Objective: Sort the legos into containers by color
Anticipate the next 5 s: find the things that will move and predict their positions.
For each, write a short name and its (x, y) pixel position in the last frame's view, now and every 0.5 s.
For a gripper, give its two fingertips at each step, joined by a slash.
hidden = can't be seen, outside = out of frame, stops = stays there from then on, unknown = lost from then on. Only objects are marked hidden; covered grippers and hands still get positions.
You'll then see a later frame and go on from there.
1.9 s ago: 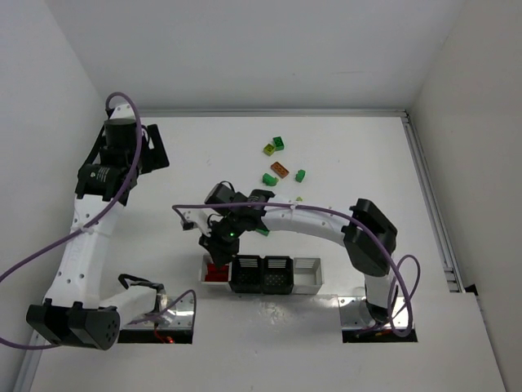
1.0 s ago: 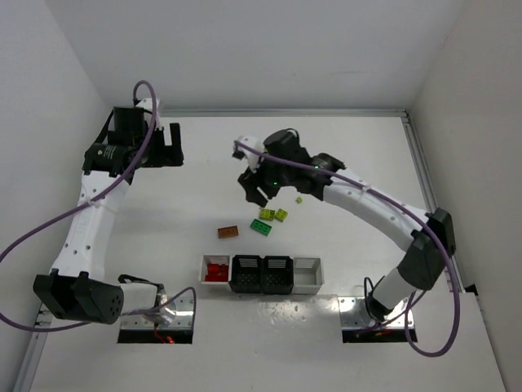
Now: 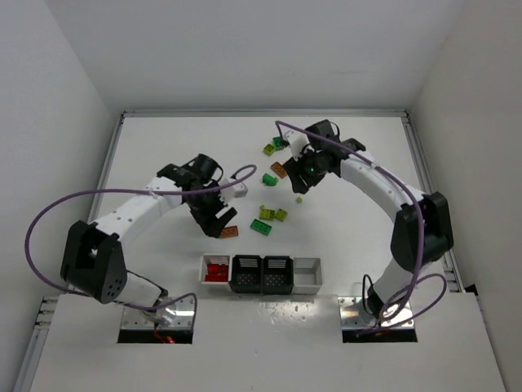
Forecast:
brown flat lego brick: (228, 232) (228, 232) (229, 231) (227, 218) (223, 207) (216, 198) (210, 190) (203, 181) (196, 178) (193, 183) (195, 184)
brown flat lego brick: (280, 170) (280, 170) (280, 170) (280, 170) (280, 170) (280, 170) (278, 180) (273, 216) (263, 244) (248, 263) (246, 277)
robot's left gripper: (208, 218)/(219, 236) (215, 221)/(225, 238) (226, 230)/(230, 238) (228, 231)/(229, 234) (217, 200)/(220, 202) (212, 198)/(215, 200) (209, 193)/(212, 194) (204, 179)/(207, 181) (196, 188)/(199, 190) stops
robot's right gripper: (295, 190)/(305, 180) (284, 154)/(302, 144) (278, 156)/(296, 149) (282, 173)/(298, 164) (280, 172)/(295, 163) (275, 174)/(289, 164) (278, 171)/(283, 168) (283, 169)/(287, 164) (255, 247)/(255, 240) (243, 265)/(242, 258) (243, 270)/(242, 250)

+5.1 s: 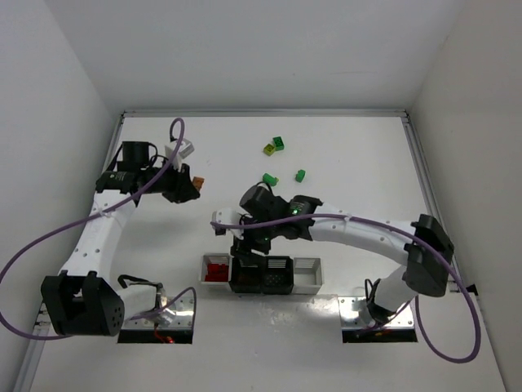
brown flat lego brick: (197, 185) (219, 215) (242, 245) (250, 262) (249, 268) (248, 275) stops
small green lego brick: (300, 176) (300, 176) (300, 176) (300, 176) (300, 176) (300, 176) (299, 176) (303, 183) (309, 206) hidden hidden
robot's left gripper: (197, 192)/(199, 194) (229, 211)/(230, 214) (245, 251)/(245, 254) (248, 266)/(244, 278) (261, 213)/(263, 229) (222, 148)/(239, 158) (217, 145)/(235, 153) (227, 144)/(245, 151) (263, 163)/(280, 173) (264, 168)/(282, 178) (265, 172)/(279, 180)
robot's right gripper: (244, 262)/(245, 241) (304, 180)/(320, 169) (312, 177)/(329, 171) (305, 177)/(320, 171) (300, 162)/(316, 157) (295, 167)/(311, 163) (292, 175)/(306, 172) (296, 179)/(304, 177) (306, 189)/(312, 183) (304, 234)/(307, 226) (302, 243)/(305, 234)

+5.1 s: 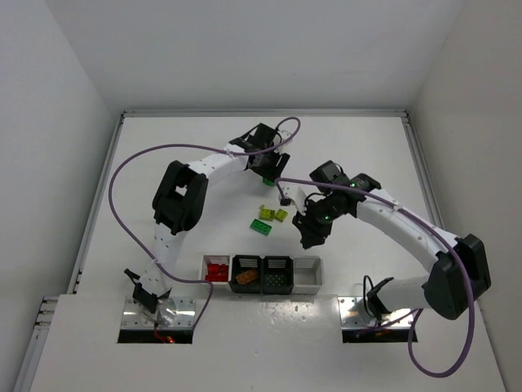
rounded green lego brick: (269, 180) (271, 180) (272, 182) (272, 183) (273, 183) (274, 184) (274, 184) hidden hidden (274, 214) (294, 256)
robot's left gripper: (266, 172)/(279, 180) (269, 174)/(278, 180) (269, 173)/(277, 178) (261, 166)/(269, 171) (267, 170)/(283, 179) (265, 179)/(279, 187) (267, 180)/(281, 187) (269, 181)/(280, 187) (252, 151)/(264, 160) (278, 214)/(279, 232) (306, 272)/(299, 291)
robot's right gripper: (304, 245)/(306, 236) (308, 252)/(309, 243) (308, 256)/(309, 246) (311, 265)/(310, 256) (311, 273)/(308, 258) (310, 274)/(308, 253) (310, 271)/(308, 250) (308, 266)/(307, 245) (299, 218)/(313, 196) (316, 176)/(338, 171) (319, 160)/(339, 158)

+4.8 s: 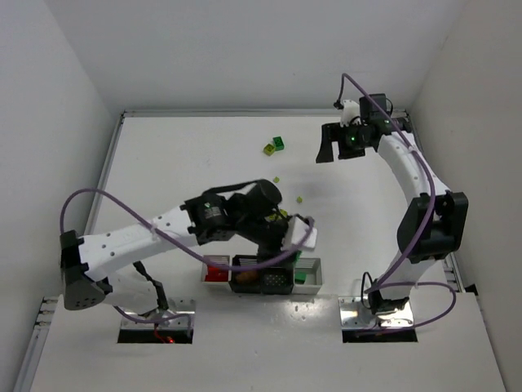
rounded green lego brick: (294, 256) hidden hidden (304, 273) stops
square green lego brick: (278, 144) (278, 144) (278, 144) (278, 144) (278, 144) (278, 144) (278, 144) (278, 144) (283, 146) (290, 149) hidden
robot's left gripper: (297, 248)/(292, 267) (310, 268)/(303, 286) (312, 259)/(307, 276) (314, 240)/(309, 269) (249, 135)/(274, 154) (183, 156)/(209, 154) (186, 162)/(209, 158) (185, 165)/(208, 160) (184, 166)/(207, 162) (202, 183)/(221, 192) (239, 204)/(243, 224)
robot's right gripper: (318, 161)/(339, 157) (318, 160)/(337, 159) (319, 160)/(338, 158) (317, 160)/(335, 158) (305, 127)/(324, 124) (286, 128)/(301, 126) (267, 134)/(285, 131) (269, 140)/(287, 137) (276, 144)/(288, 141) (285, 158)/(292, 155) (302, 147)/(310, 144)

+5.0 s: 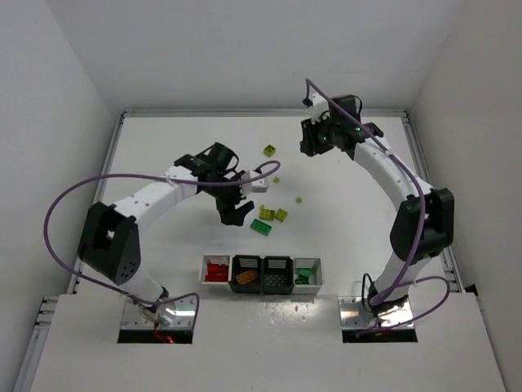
square green lego brick: hidden hidden (334, 171) (336, 171) (336, 171) (335, 171) (336, 171) (335, 177) (330, 199) (325, 221) (309, 251)
long flat green lego brick: (261, 227) (262, 227) (263, 227) (269, 230) (272, 231) (271, 230) (271, 231) (268, 225) (256, 197) (244, 170) (227, 159)
robot's left gripper: (240, 205)/(243, 225) (253, 218)/(251, 234) (259, 223)/(256, 238) (266, 226)/(265, 235) (264, 235)/(264, 237) (266, 219)/(265, 243) (267, 223)/(266, 243) (268, 227)/(267, 244) (269, 229)/(271, 237) (242, 171)/(247, 176) (226, 161)/(232, 165)
robot's right gripper: (303, 149)/(310, 145) (318, 168)/(326, 166) (327, 168)/(335, 166) (329, 170)/(337, 168) (329, 170)/(337, 168) (328, 170)/(336, 168) (329, 169)/(337, 168) (328, 171)/(336, 169) (333, 187)/(340, 183) (323, 226)/(327, 220) (309, 258)/(310, 250)

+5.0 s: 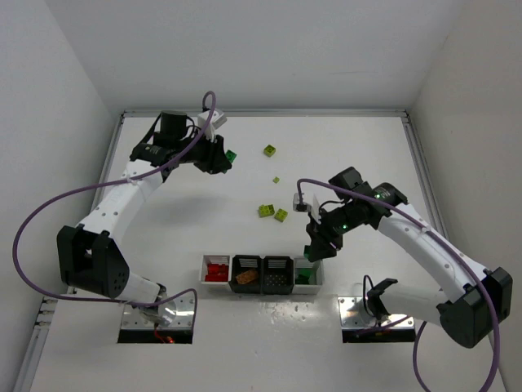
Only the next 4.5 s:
square green lego brick: (309, 252) (307, 260) (304, 269) (302, 277) stops
long flat green lego brick: (227, 158) (244, 176) (261, 193) (278, 212) (297, 247) (310, 269) (311, 277) stops
robot's left gripper: (226, 161)/(232, 165) (225, 160)/(231, 164) (229, 161)/(235, 166) (277, 214)/(279, 222) (302, 269)/(301, 278) (310, 263)/(310, 274) (308, 237)/(312, 266) (246, 129)/(268, 142) (240, 184)/(250, 197) (261, 192)/(268, 208)
robot's right gripper: (309, 258)/(310, 250) (307, 263)/(308, 255) (309, 259)/(310, 244) (334, 167)/(349, 164) (342, 162)/(358, 160) (342, 169)/(357, 167) (344, 164)/(364, 159) (341, 160)/(363, 150) (325, 193)/(338, 180) (327, 207)/(341, 195)

